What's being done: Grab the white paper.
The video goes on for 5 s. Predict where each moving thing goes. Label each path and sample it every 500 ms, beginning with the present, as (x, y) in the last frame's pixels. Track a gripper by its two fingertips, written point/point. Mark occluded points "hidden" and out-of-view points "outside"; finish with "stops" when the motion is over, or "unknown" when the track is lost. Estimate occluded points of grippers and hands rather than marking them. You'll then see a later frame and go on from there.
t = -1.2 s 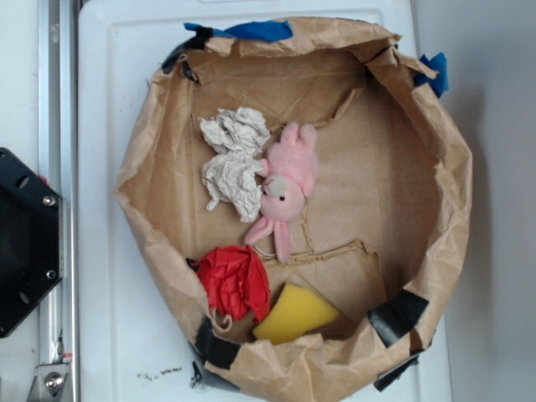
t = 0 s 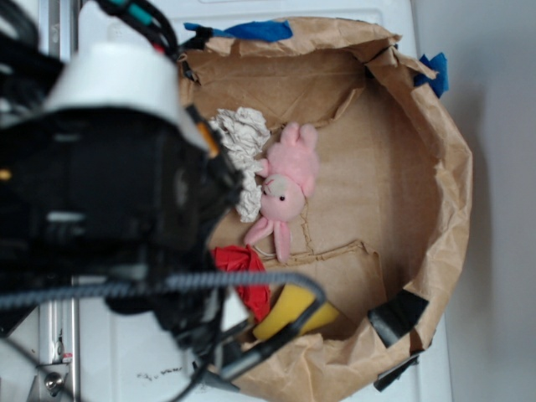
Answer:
crumpled white paper: (234, 162) (234, 162) (234, 162) (234, 162) (234, 162) (234, 162) (234, 162) (234, 160) (230, 152) (224, 143) (222, 143)
pink plush bunny: (285, 185) (285, 185) (285, 185) (285, 185) (285, 185) (285, 185) (285, 185) (284, 184) (281, 180) (276, 174) (277, 174)
robot's right gripper: (166, 165)/(227, 259) (194, 169)/(285, 213) (195, 141)/(278, 170) (198, 135)/(278, 162) (198, 134)/(278, 162) (228, 137)/(301, 160) (230, 141)/(305, 164) (219, 119)/(292, 141) (208, 112)/(280, 136) (191, 97)/(264, 123) (188, 96)/(258, 123)

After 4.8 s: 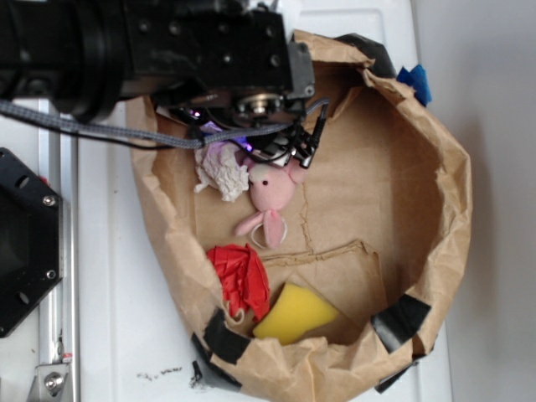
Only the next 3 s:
crumpled white paper: (223, 143) (221, 142) (230, 147) (233, 150) (239, 153) (247, 156) (255, 158)
pink plush bunny: (275, 173) (280, 176) (286, 177) (283, 175) (283, 175) (285, 179) (288, 182)
robot's right gripper: (186, 95)/(258, 121) (194, 100)/(262, 126) (217, 108)/(272, 129) (231, 115)/(263, 127) (240, 118)/(263, 127) (260, 119)/(280, 128) (275, 122)/(294, 138)

